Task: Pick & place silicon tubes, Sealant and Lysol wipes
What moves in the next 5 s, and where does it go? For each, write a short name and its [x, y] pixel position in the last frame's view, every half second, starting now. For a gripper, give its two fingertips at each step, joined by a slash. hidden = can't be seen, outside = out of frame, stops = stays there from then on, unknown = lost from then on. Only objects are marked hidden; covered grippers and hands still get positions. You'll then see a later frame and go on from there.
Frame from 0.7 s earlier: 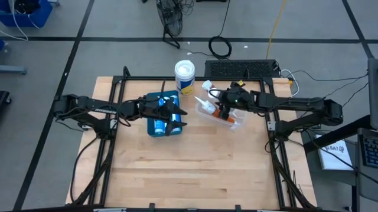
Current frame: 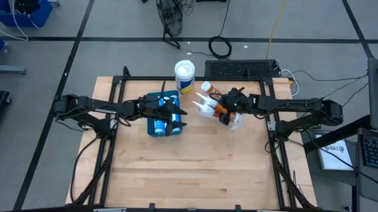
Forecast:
robot's left gripper: [188, 114]/[187, 124] [175, 119]/[173, 130] [153, 122]/[151, 133] [148, 119]/[147, 130] stops
robot's right gripper: [215, 111]/[220, 99] [219, 112]/[223, 97] [236, 115]/[240, 101] [237, 119]/[241, 104] stops

